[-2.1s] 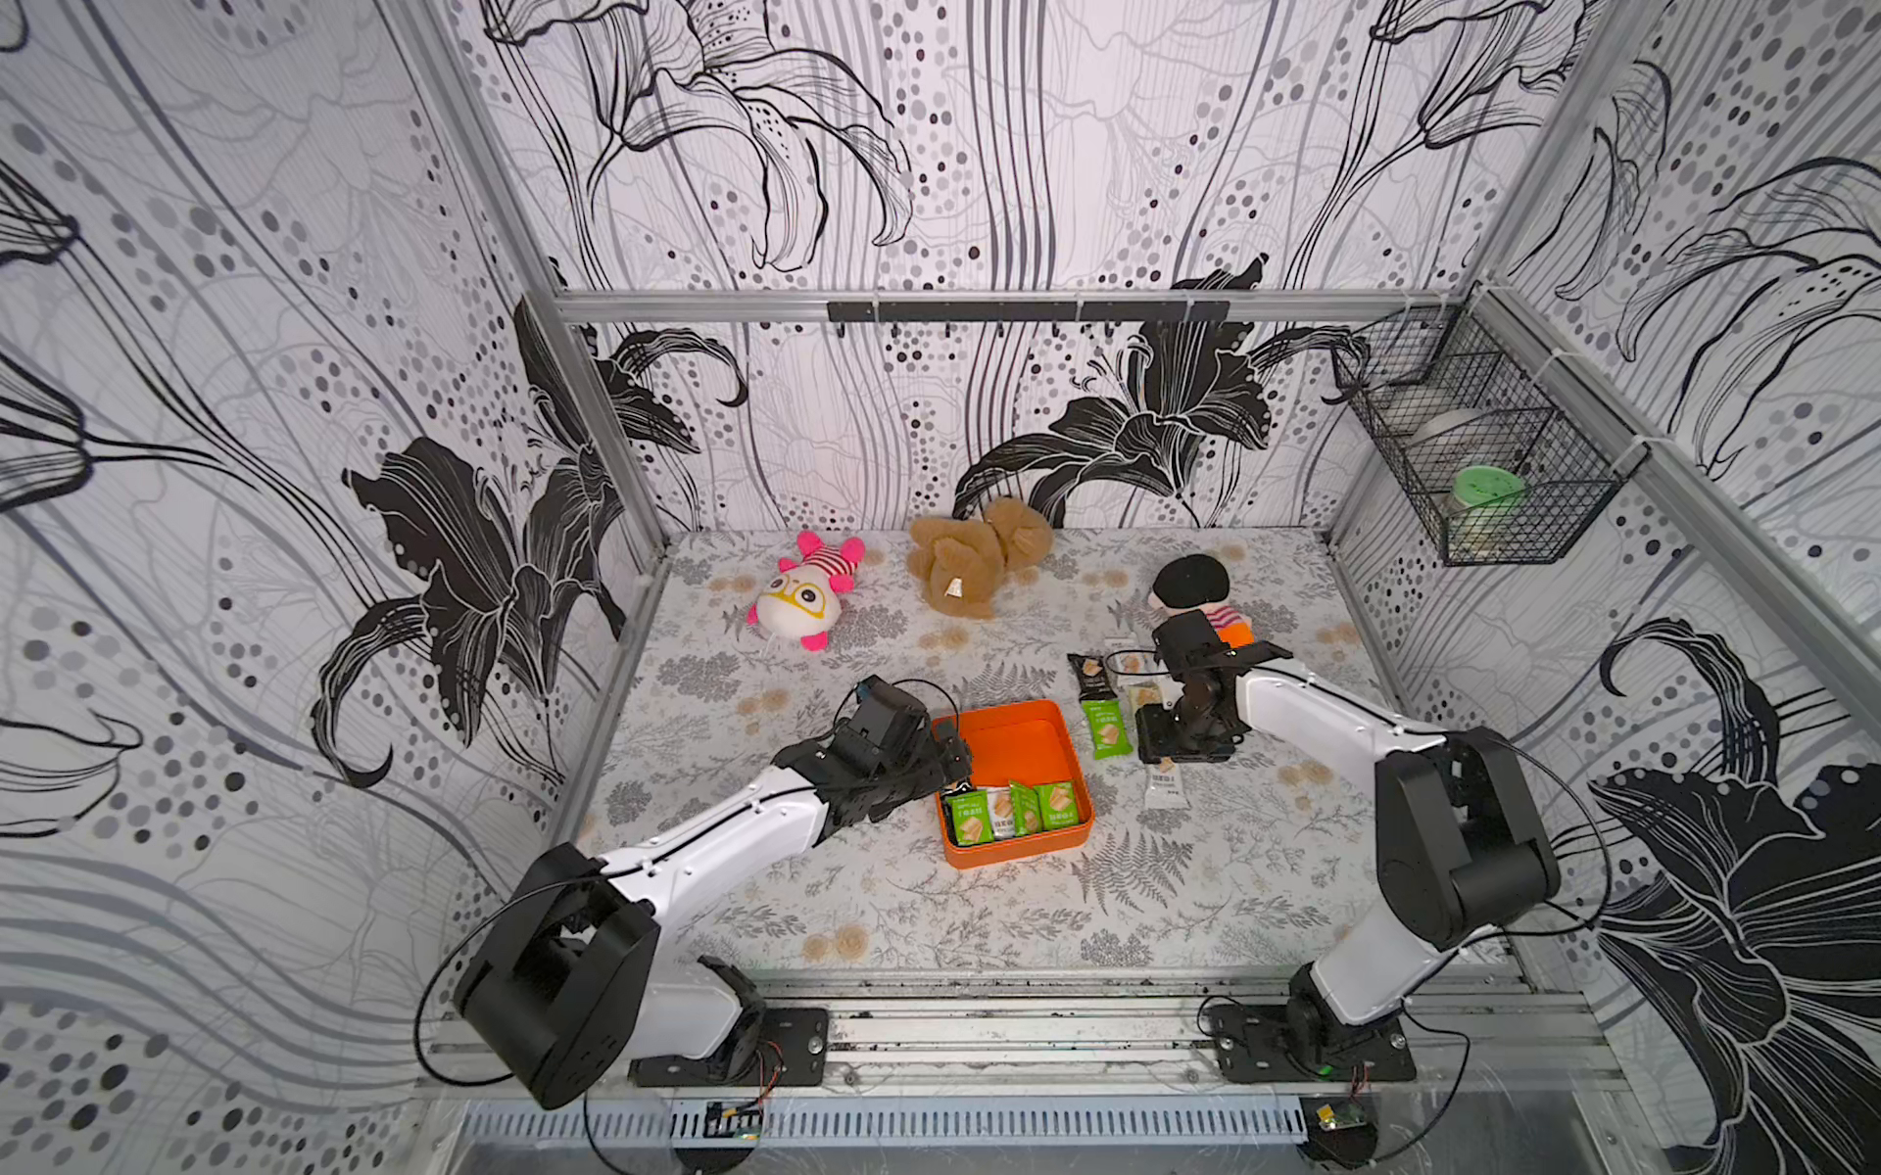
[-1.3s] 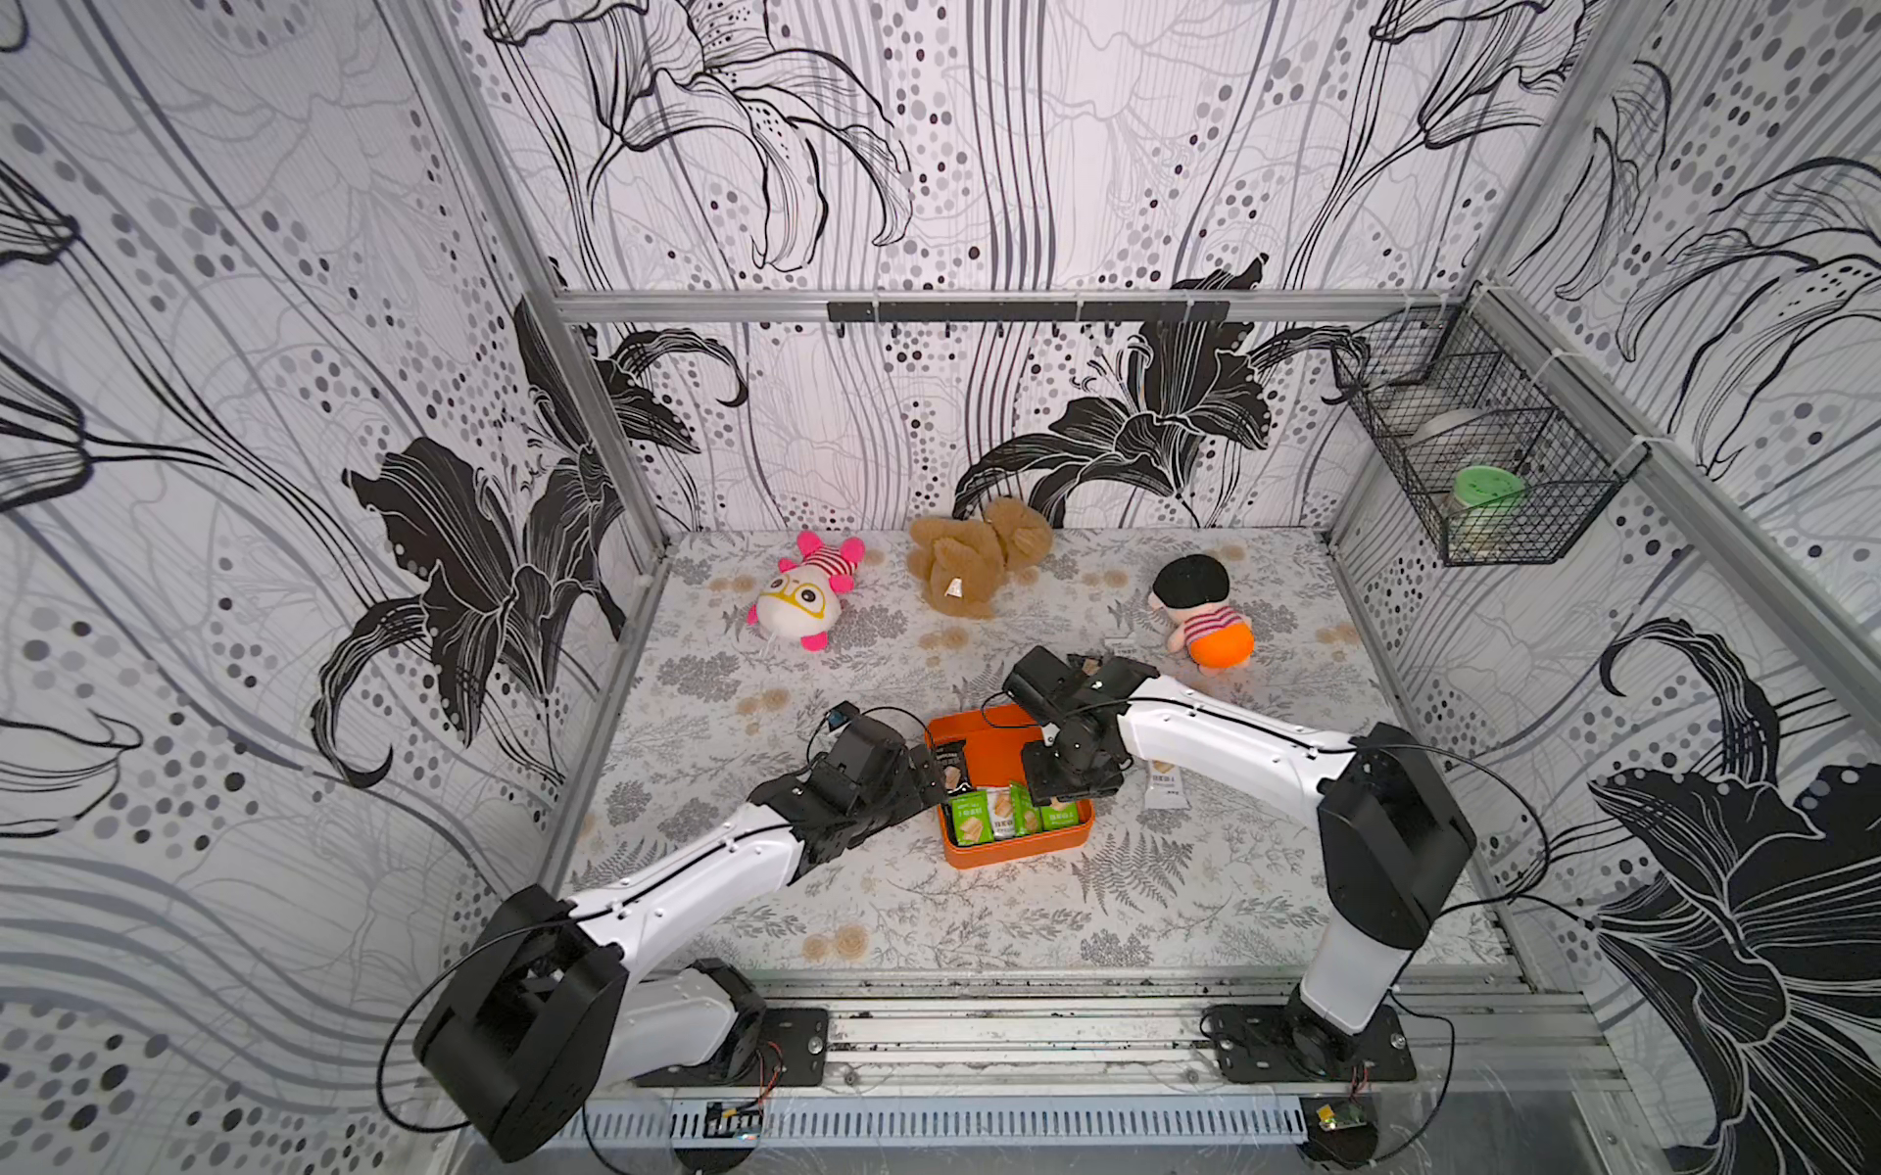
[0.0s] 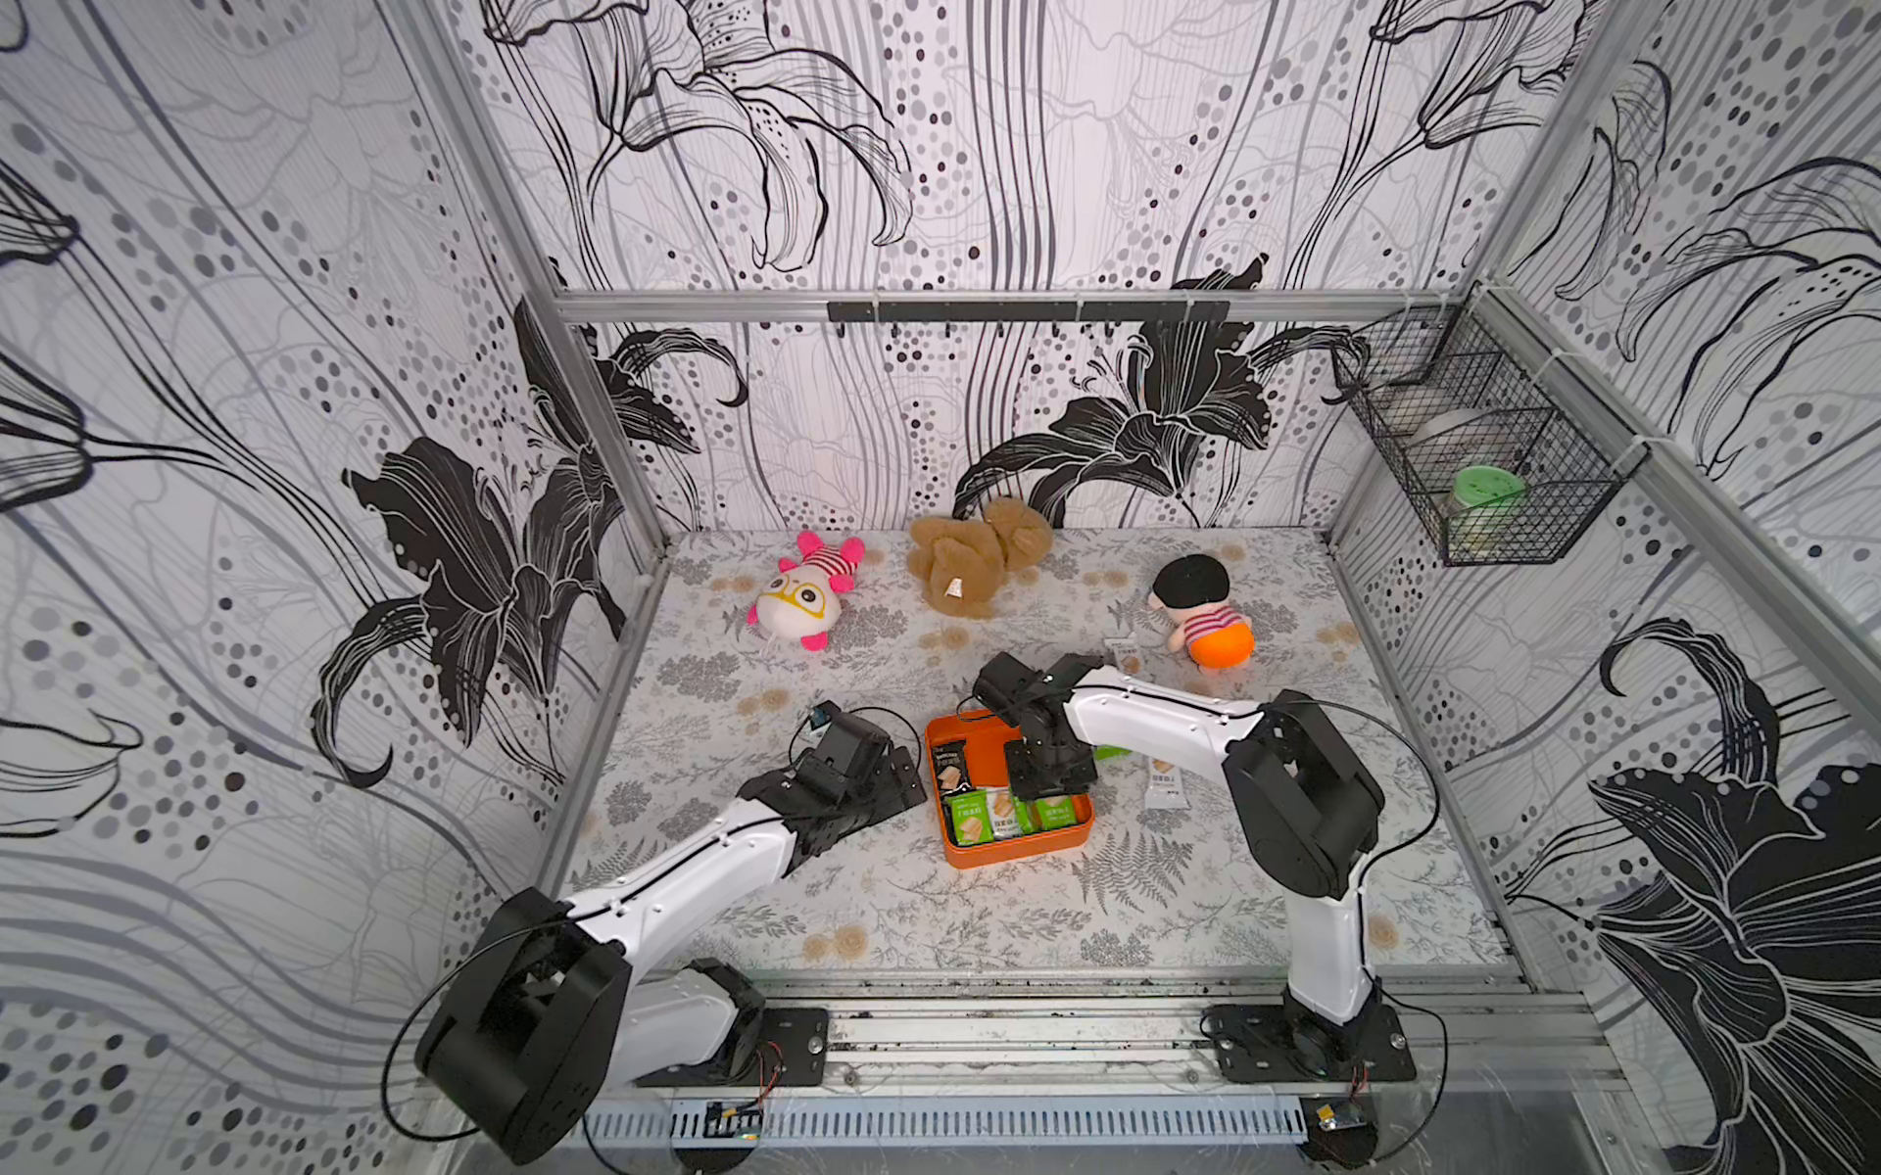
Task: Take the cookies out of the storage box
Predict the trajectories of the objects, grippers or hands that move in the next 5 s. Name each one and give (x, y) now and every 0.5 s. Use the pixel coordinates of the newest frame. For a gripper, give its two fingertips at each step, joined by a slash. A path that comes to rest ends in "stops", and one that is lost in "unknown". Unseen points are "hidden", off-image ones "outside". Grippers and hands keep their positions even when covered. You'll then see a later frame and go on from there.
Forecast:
green cookie packet: (1055, 805) (1050, 799) (1049, 795) (1052, 791) (1050, 786) (1045, 774) (1034, 748) (1032, 727) (1111, 743) (1120, 778) (1124, 797)
robot's left gripper: (853, 807)/(917, 778) (853, 807)/(917, 779) (856, 805)/(921, 777) (856, 801)/(922, 773) (853, 806)/(919, 779) (852, 805)/(918, 778) (853, 804)/(919, 776) (851, 809)/(916, 780) (860, 793)/(925, 764) (874, 774)/(939, 745) (874, 773)/(939, 743)
robot's right gripper: (1029, 791)/(1057, 787) (1012, 768)/(1045, 763) (1019, 772)/(1059, 763) (1022, 772)/(1061, 761) (1021, 769)/(1057, 759) (1021, 753)/(1049, 747) (1011, 714)/(1039, 710) (1002, 701)/(1030, 698) (1086, 711)/(1116, 713) (1110, 770)/(1140, 771) (1103, 772)/(1140, 772)

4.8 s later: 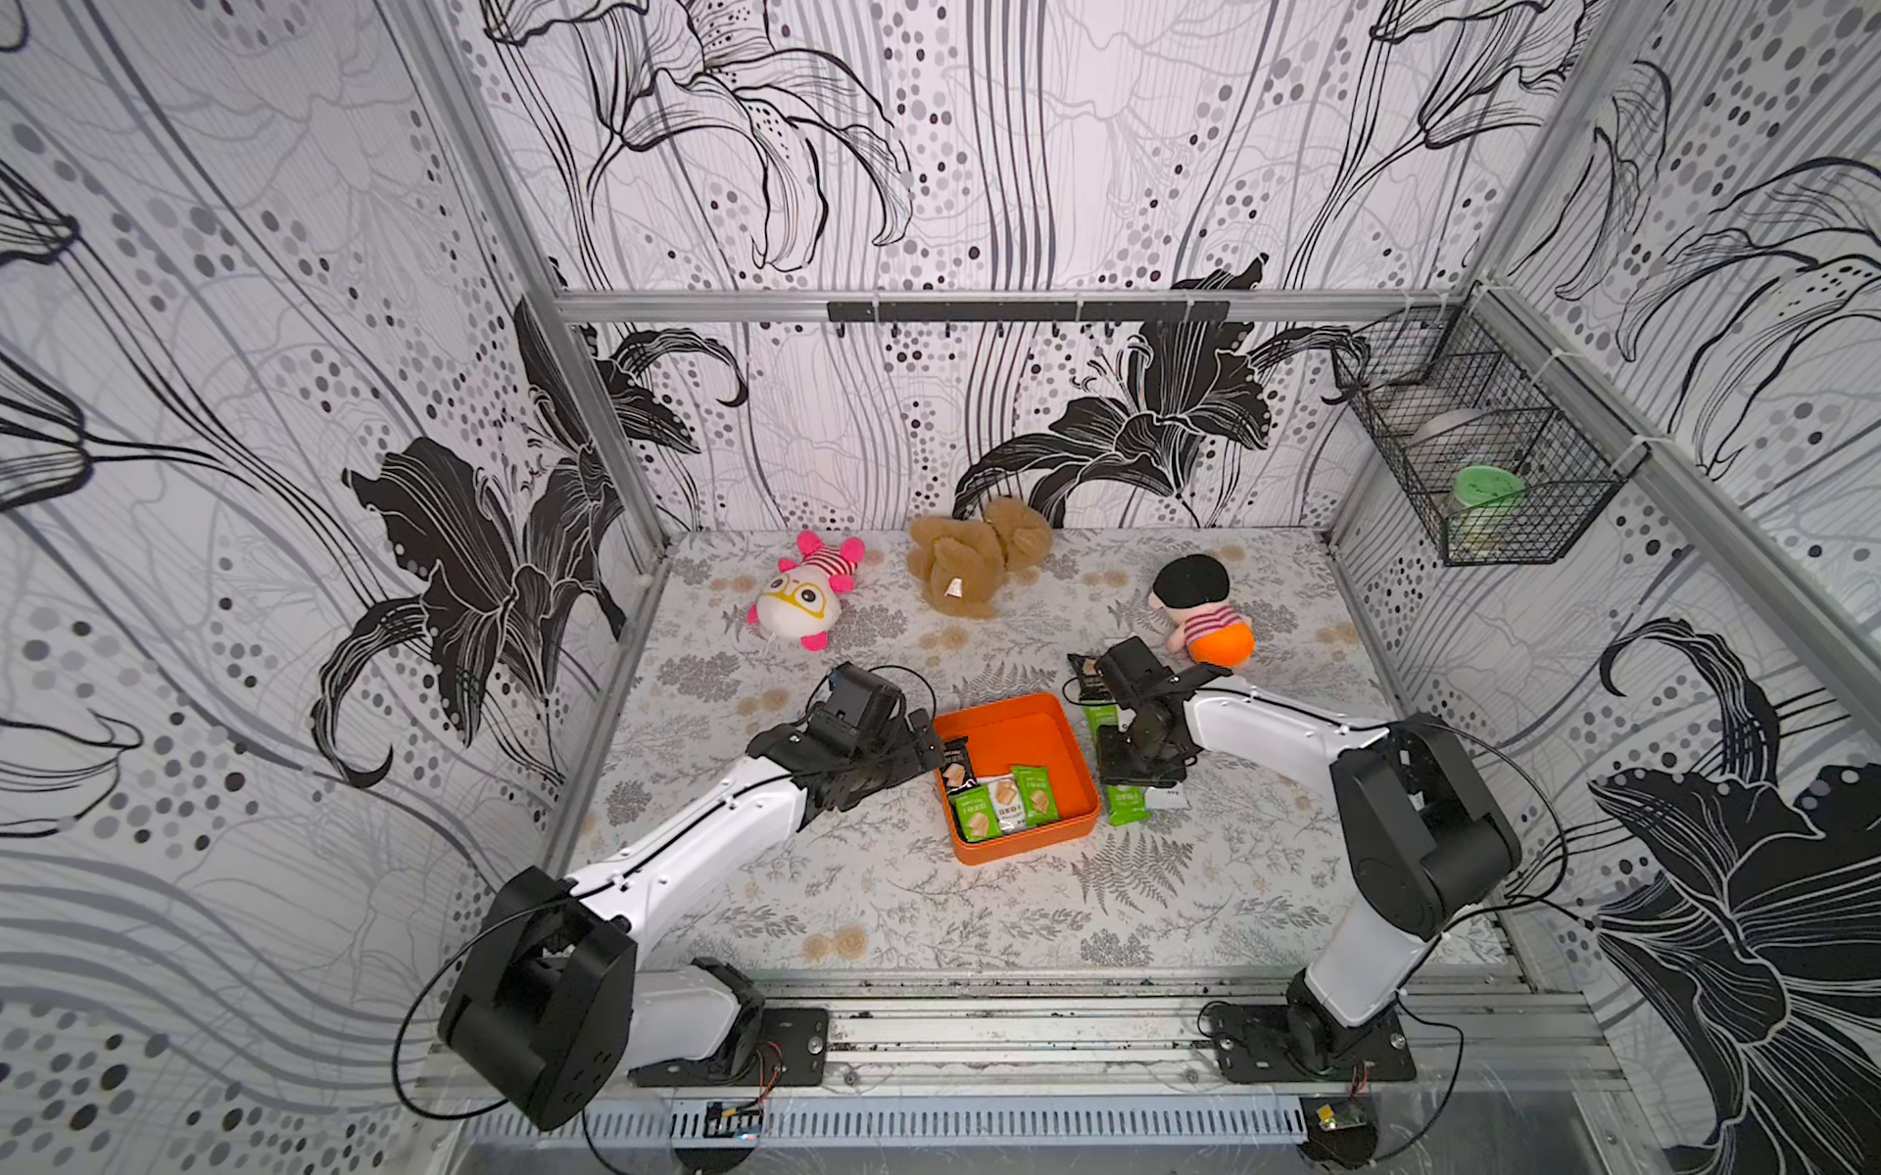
orange storage box: (1014, 778) (1014, 778) (979, 787) stops
green cookie packet: (976, 814) (976, 814) (937, 817) (932, 820) hidden (944, 820) stops
robot's left gripper: (874, 773)/(939, 744) (874, 769)/(938, 738) (894, 776)/(962, 752) (937, 795)/(1000, 781) (992, 816)/(1043, 804) (981, 812)/(1037, 801) (989, 802)/(1034, 796) (988, 793)/(1029, 789) (996, 793)/(1033, 790) (1000, 791)/(1030, 789) (986, 767)/(1017, 763)
robot's right gripper: (1103, 773)/(1135, 774) (1099, 767)/(1130, 767) (1056, 788)/(1087, 785) (1077, 766)/(1109, 766) (1136, 732)/(1167, 736) (1139, 751)/(1170, 754) (1143, 765)/(1174, 768) (1148, 771)/(1179, 775) (1149, 771)/(1180, 775) (1150, 771)/(1180, 775) (1147, 756)/(1177, 760)

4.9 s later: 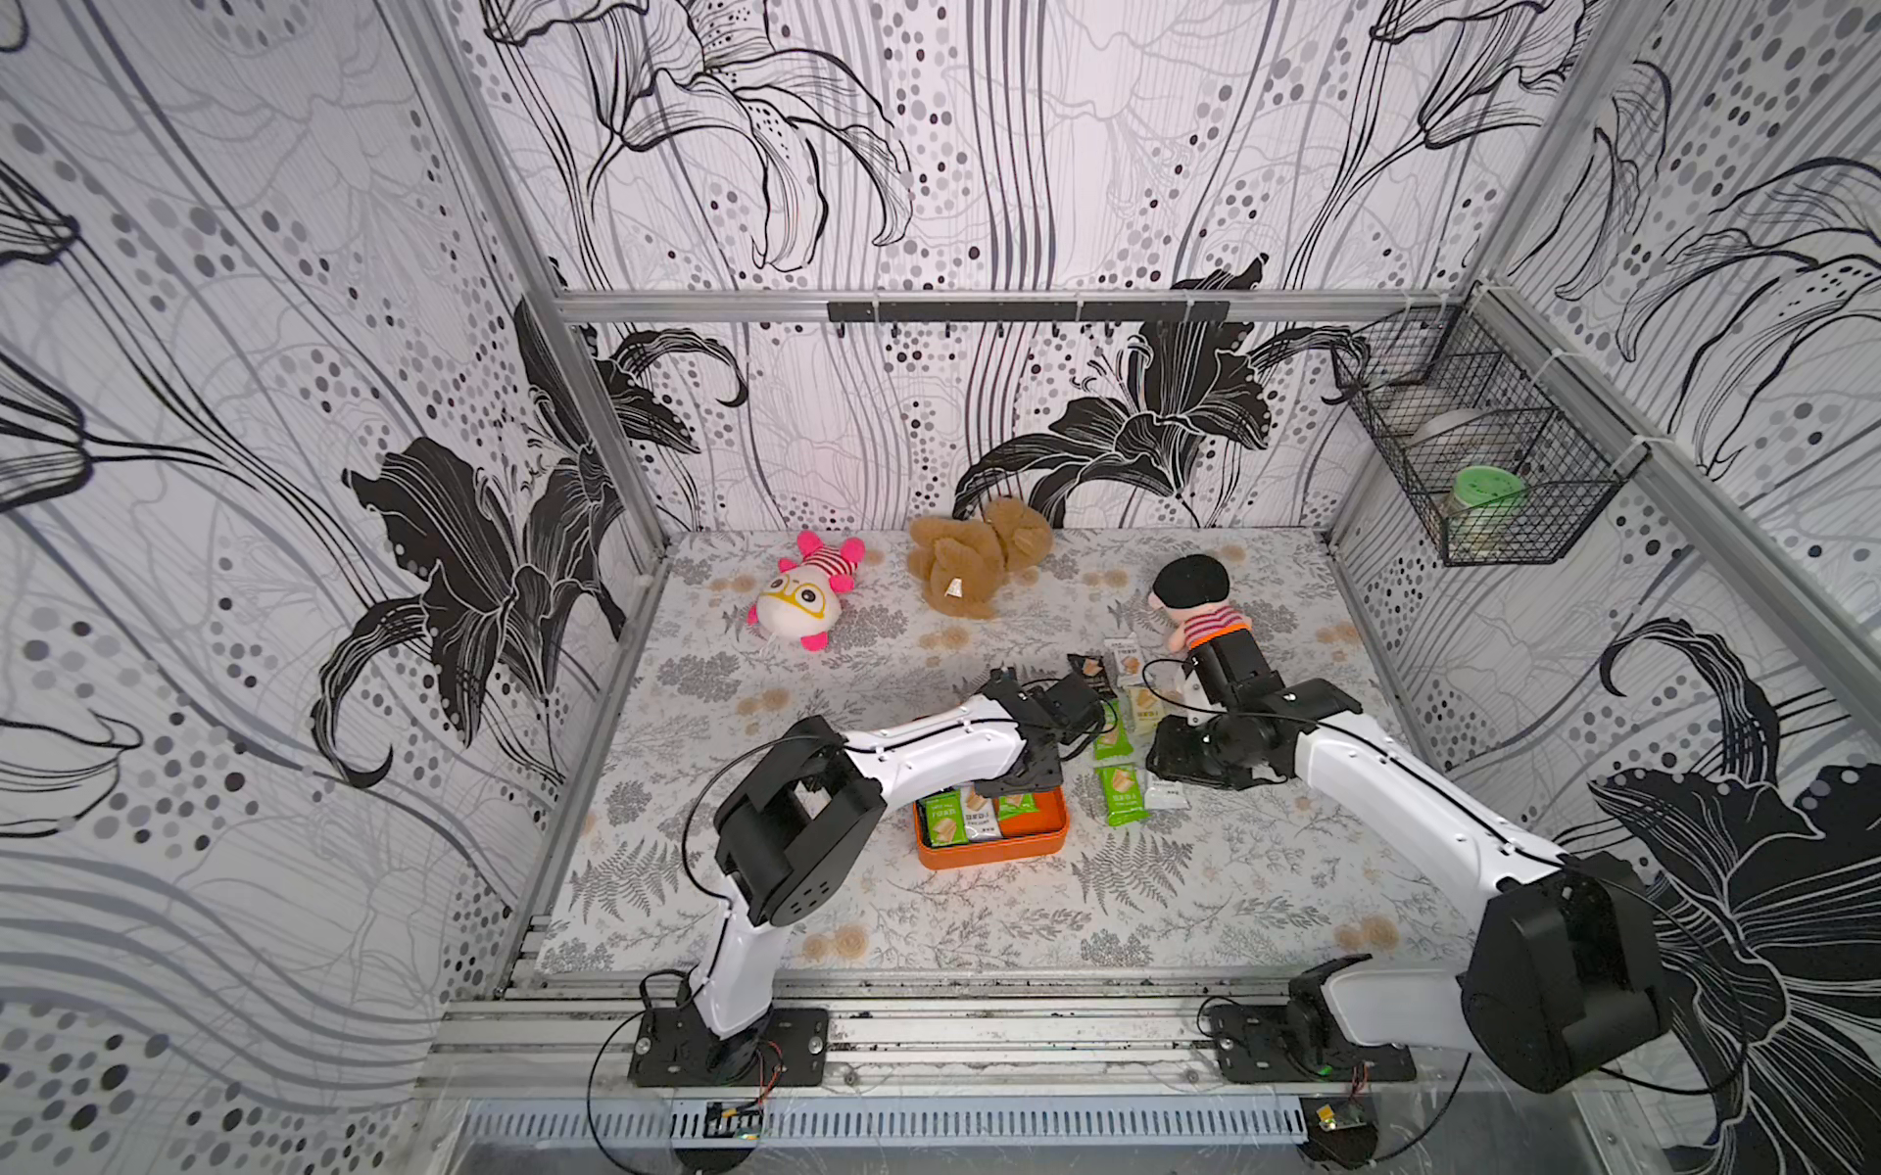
green cookie packet: (1014, 799) (960, 735) (857, 707) stops
robot's left gripper: (990, 773)/(1021, 769) (946, 720)/(977, 715) (826, 684)/(856, 676) (827, 702)/(855, 696) (825, 705)/(863, 696) (828, 685)/(882, 665) (933, 752)/(993, 731) (959, 819)/(1021, 802) (977, 813)/(1037, 798) (956, 805)/(1016, 790) (974, 793)/(1034, 780)
robot's right gripper: (1148, 761)/(1178, 765) (1135, 740)/(1164, 745) (1117, 713)/(1145, 722) (1121, 711)/(1148, 721) (1126, 715)/(1155, 725) (1123, 715)/(1153, 723) (1129, 741)/(1159, 748) (1138, 768)/(1168, 772) stops

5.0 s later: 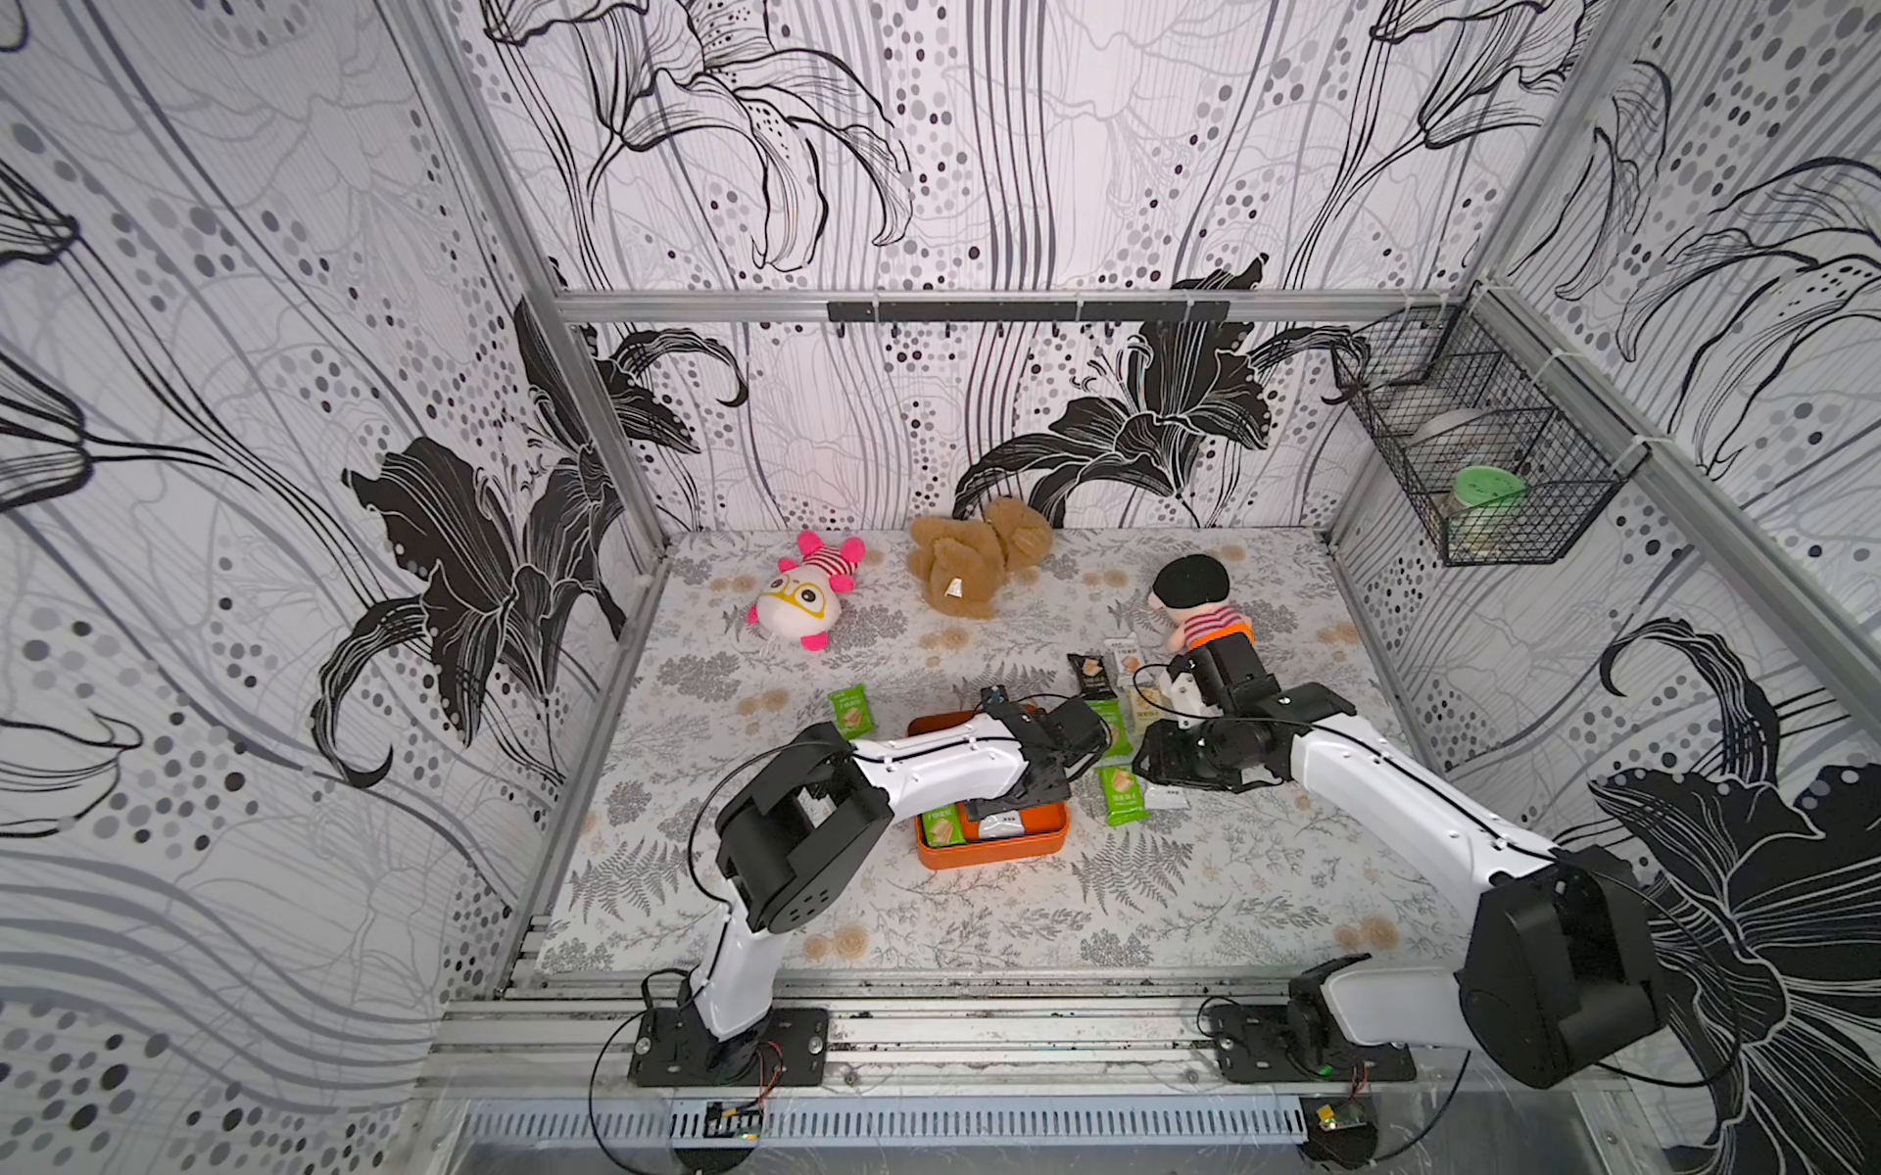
white cookie packet: (999, 820) (999, 820) (1005, 820) (1008, 802) (970, 740) (832, 723) (808, 728) (808, 726) (808, 726) hidden (808, 726)
robot's left gripper: (974, 793)/(1034, 780) (967, 793)/(1019, 784) (983, 791)/(1017, 785) (986, 779)/(1018, 774) (943, 712)/(976, 701) (809, 704)/(839, 690) (784, 717)/(813, 706) (779, 719)/(821, 705) (785, 702)/(834, 676) (884, 712)/(939, 690) (937, 753)/(993, 739)
robot's right gripper: (1134, 765)/(1163, 768) (1131, 765)/(1161, 767) (1130, 758)/(1160, 760) (1130, 752)/(1160, 755) (1128, 739)/(1157, 742) (1104, 704)/(1132, 709) (1098, 690)/(1125, 697) (1102, 689)/(1130, 696) (1112, 700)/(1140, 705) (1120, 718)/(1148, 722) (1134, 736)/(1161, 741)

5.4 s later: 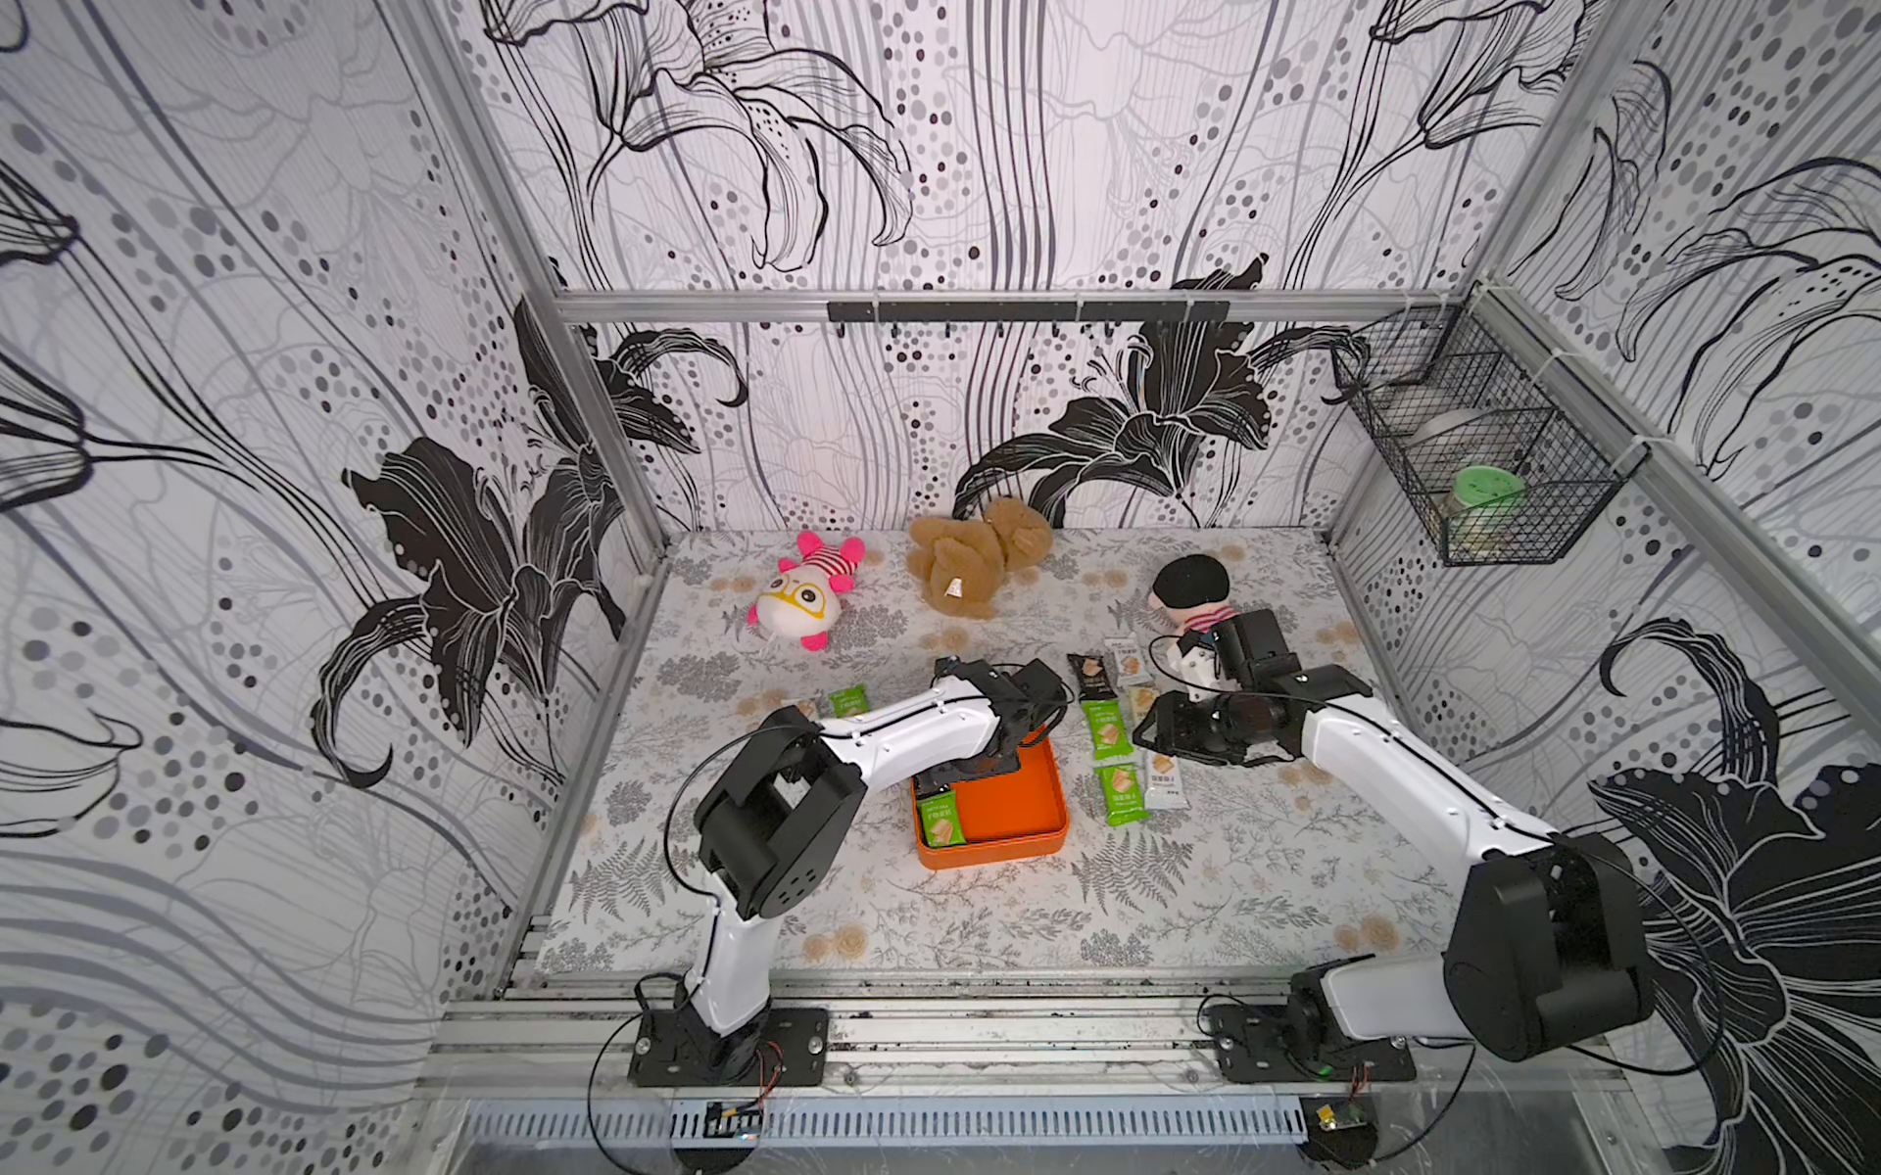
black cookie packet: (932, 770) (932, 773) (960, 776) (964, 778) (964, 778) (964, 778) (967, 774) (972, 758) (886, 738) (779, 741) (744, 740)
robot's left gripper: (921, 766)/(976, 755) (915, 764)/(969, 754) (945, 759)/(1000, 750) (937, 763)/(993, 756) (935, 753)/(979, 748) (941, 759)/(976, 754) (945, 750)/(977, 745) (949, 730)/(982, 723) (866, 709)/(899, 696) (743, 728)/(773, 712) (719, 732)/(748, 717)
robot's right gripper: (1135, 736)/(1162, 740) (1134, 737)/(1161, 741) (1134, 736)/(1161, 739) (1134, 735)/(1162, 739) (1135, 737)/(1162, 742) (1139, 740)/(1167, 744) (1140, 734)/(1168, 739) (1140, 732)/(1168, 736) (1133, 722)/(1160, 727) (1116, 698)/(1141, 708) (1102, 684)/(1126, 696)

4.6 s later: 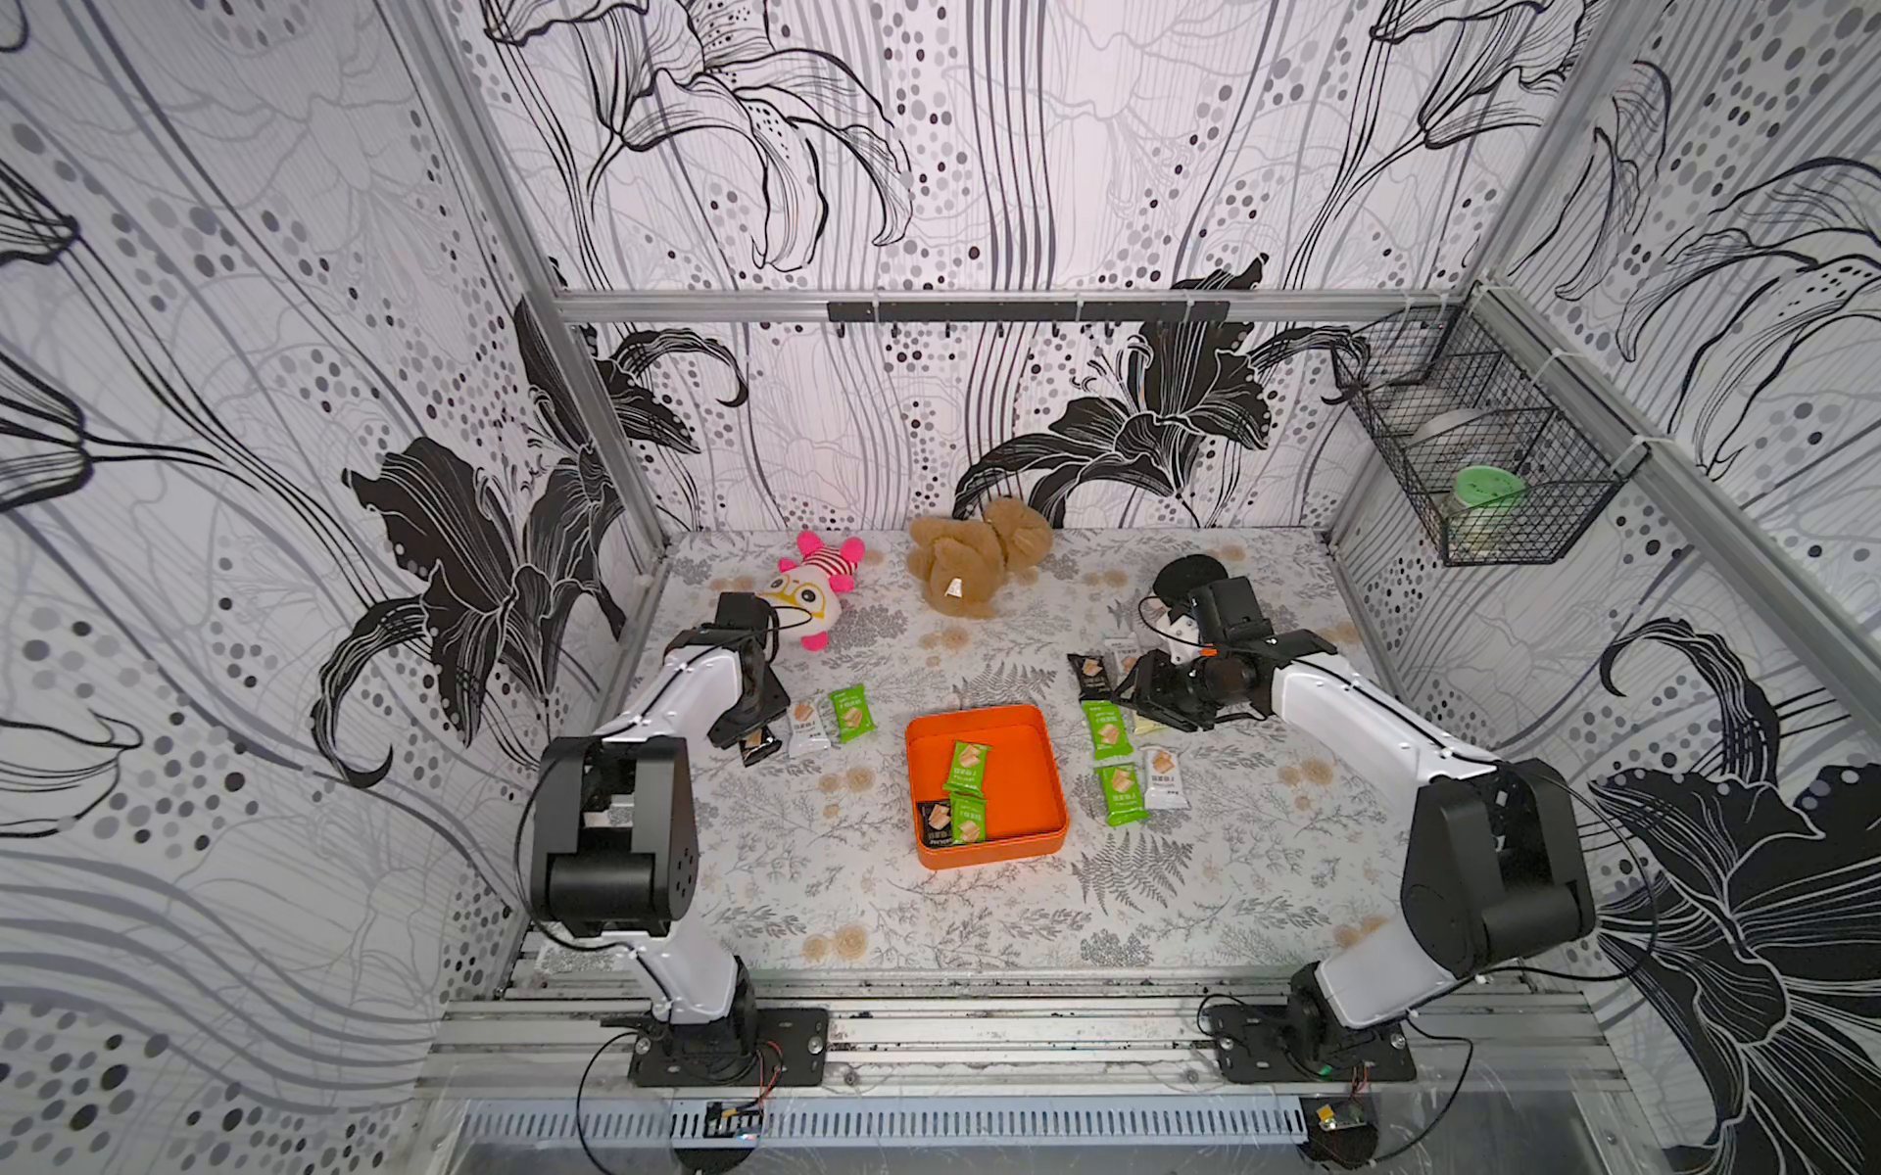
robot's left gripper: (730, 731)/(760, 714) (720, 734)/(750, 719) (715, 736)/(760, 712) (775, 695)/(825, 667) (895, 720)/(954, 700) (939, 744)/(1000, 739) (937, 747)/(987, 752) (941, 749)/(989, 753) (950, 751)/(987, 753) (957, 745)/(989, 744) (961, 721)/(995, 718)

